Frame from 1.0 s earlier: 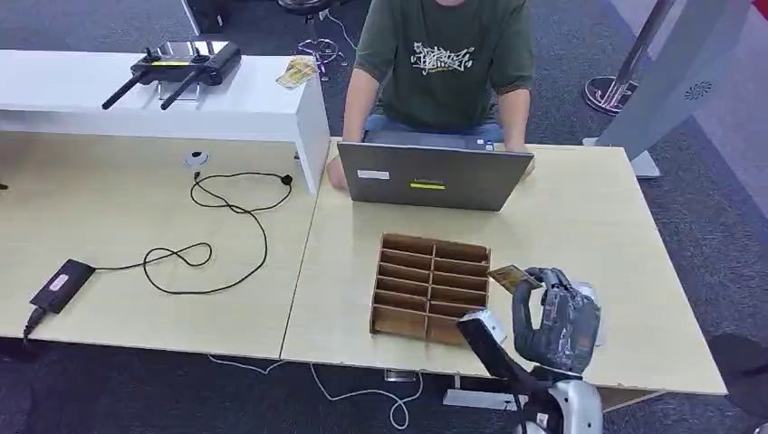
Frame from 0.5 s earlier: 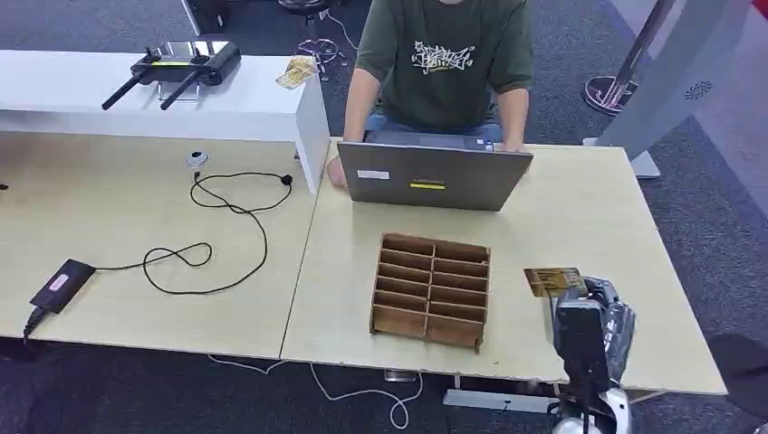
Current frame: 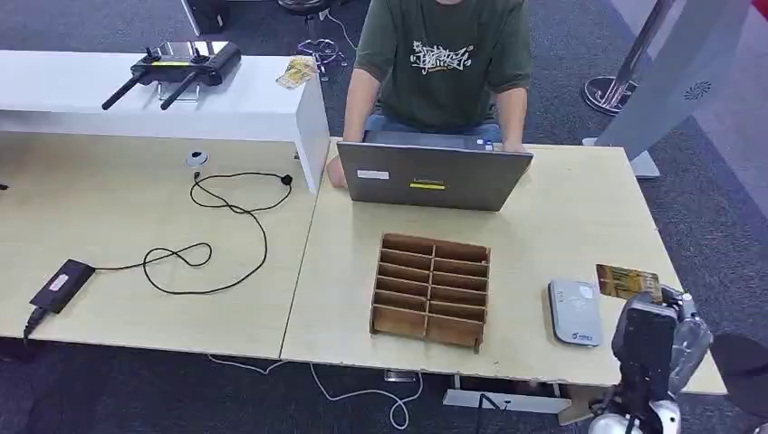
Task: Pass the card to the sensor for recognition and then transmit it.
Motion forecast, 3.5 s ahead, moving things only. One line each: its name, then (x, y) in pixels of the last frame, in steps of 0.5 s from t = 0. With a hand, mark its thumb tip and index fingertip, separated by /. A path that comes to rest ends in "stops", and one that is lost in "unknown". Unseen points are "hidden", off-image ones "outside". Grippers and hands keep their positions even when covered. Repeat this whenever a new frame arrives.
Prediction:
gold card: (629, 283) (645, 239) (632, 176) (585, 117) (503, 84) (480, 87) (473, 93) (460, 95)
right robot hand: (642, 299)/(656, 290) (656, 254)/(671, 245) (643, 190)/(655, 179) (597, 128)/(607, 115) (513, 94)/(519, 79) (484, 96)/(489, 76) (475, 105)/(481, 73) (458, 121)/(468, 43)
human hand on the right: (503, 162)/(511, 174) (516, 139)/(521, 151) (541, 101)/(538, 112) (538, 77)/(533, 90) (485, 84)/(489, 95) (475, 89)/(477, 101) (473, 91)/(476, 103) (464, 92)/(469, 102)

